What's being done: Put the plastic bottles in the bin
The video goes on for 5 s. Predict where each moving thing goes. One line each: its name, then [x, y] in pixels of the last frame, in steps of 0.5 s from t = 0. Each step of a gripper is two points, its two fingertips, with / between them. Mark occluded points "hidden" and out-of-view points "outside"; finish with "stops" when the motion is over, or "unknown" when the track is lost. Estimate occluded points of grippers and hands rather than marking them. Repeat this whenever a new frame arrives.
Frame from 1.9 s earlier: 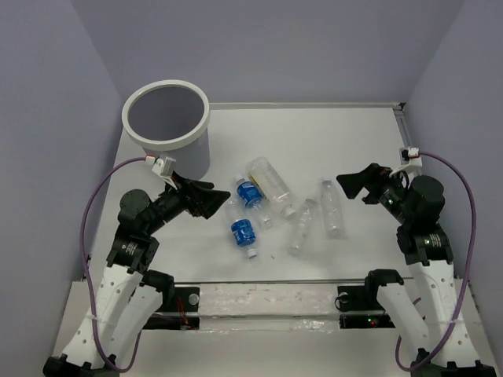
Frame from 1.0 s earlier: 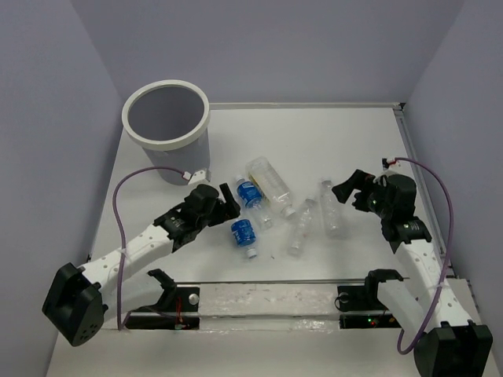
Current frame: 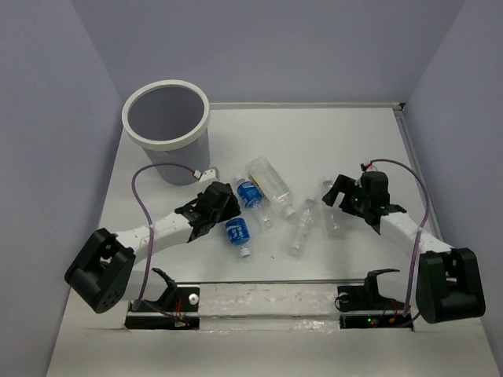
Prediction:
blue-label water bottle: [236, 227] [214, 161] [169, 102] [172, 114] hidden [177, 137] [180, 135] stops
blue-label water bottle: [254, 202] [254, 202] [254, 202] [254, 202] [254, 202] [254, 202] [254, 202] [254, 202] [255, 200] [246, 199] [239, 177]
clear plastic bottle: [332, 208] [336, 205] [341, 187] [312, 171] [243, 134] [191, 92] [173, 122] [169, 132] stops
robot's left gripper: [224, 210]/[238, 205] [199, 154]/[217, 149] [125, 71]/[143, 59] [123, 97]/[149, 82] [140, 129]/[166, 115] [182, 204]/[201, 195] [201, 212]/[217, 203] [226, 212]/[245, 203] [238, 200]/[256, 190] [239, 198]/[253, 190] [235, 183]/[250, 178]
robot's right gripper: [323, 198]/[343, 206] [327, 195]/[341, 200] [336, 174]/[347, 177] [310, 165]/[320, 164] [228, 130]/[240, 125] [177, 78]/[190, 72] [152, 103]/[174, 92] [232, 133]/[253, 122] [293, 202]/[316, 202] [303, 208]/[326, 212] [305, 210]/[322, 215]

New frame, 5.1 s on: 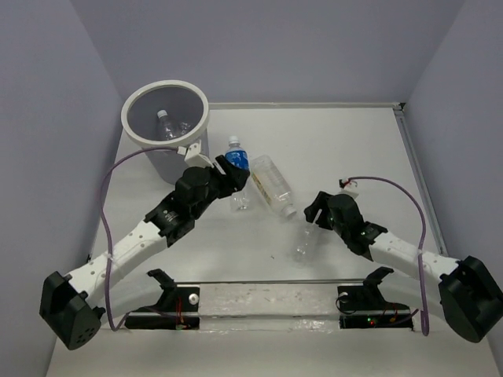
blue-label water bottle: [238, 174] [172, 83] [176, 114] [177, 124] stops
slim clear plastic bottle: [310, 232] [317, 220] [312, 211] [283, 165] [219, 106] [187, 97] [167, 115] [150, 127] stops
robot's left gripper: [232, 176]/[248, 171] [156, 82]/[176, 70] [137, 102]/[162, 86] [152, 136]/[177, 125] [192, 197]/[212, 192] [208, 210]/[226, 205] [221, 204]/[240, 198] [247, 187]/[270, 181] [220, 172]/[244, 167] [197, 179]/[224, 177] [179, 180]/[206, 178]
robot's right gripper: [307, 209]/[323, 214] [316, 200]/[331, 205] [313, 199]/[328, 203] [280, 143]/[297, 143] [206, 66]/[227, 63] [178, 78]/[198, 74] [183, 102]/[209, 89] [285, 156]/[310, 150] [274, 178]/[296, 169] [258, 179]/[279, 169] [255, 182]/[274, 172]

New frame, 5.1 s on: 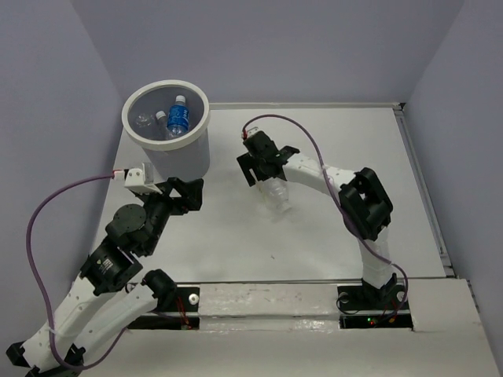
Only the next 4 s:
large clear bottle with yellow label: [270, 181] [215, 71] [186, 84] [179, 101] [177, 102] [177, 108] [178, 114] stops
robot's left gripper: [174, 180]/[202, 179] [144, 189]/[170, 182] [145, 187]/[171, 178] [141, 183]/[168, 174] [139, 183]/[165, 173] [138, 183]/[164, 173] [138, 183]/[164, 172] [138, 183]/[164, 172] [153, 182]/[179, 174]
robot's right gripper: [253, 178]/[273, 167] [198, 61]/[223, 49] [168, 87]/[188, 80] [155, 104]/[177, 95] [159, 98]/[184, 89] [162, 104]/[186, 93] [162, 101]/[188, 88] [174, 94]/[200, 78] [277, 148]/[277, 148]

